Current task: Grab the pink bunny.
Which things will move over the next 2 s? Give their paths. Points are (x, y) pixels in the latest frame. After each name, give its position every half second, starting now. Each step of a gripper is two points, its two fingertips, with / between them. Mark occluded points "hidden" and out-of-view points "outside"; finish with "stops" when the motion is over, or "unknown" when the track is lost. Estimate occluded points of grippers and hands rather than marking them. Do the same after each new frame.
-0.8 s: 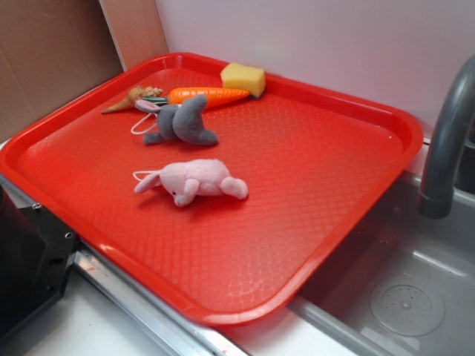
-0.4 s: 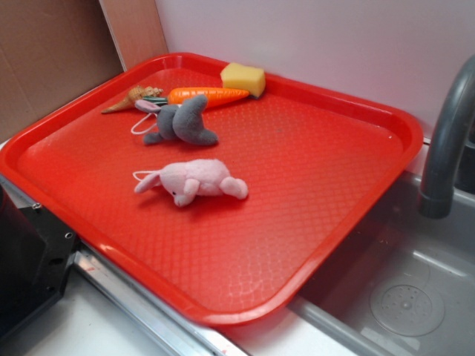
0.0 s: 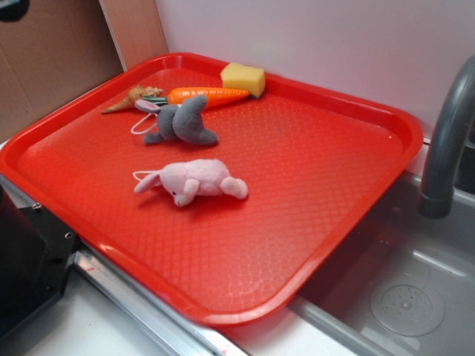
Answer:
robot's right gripper: (23, 4)/(35, 18) (98, 35)/(78, 64) (178, 95)/(161, 134) (207, 149)/(194, 192) (211, 179)/(200, 217)

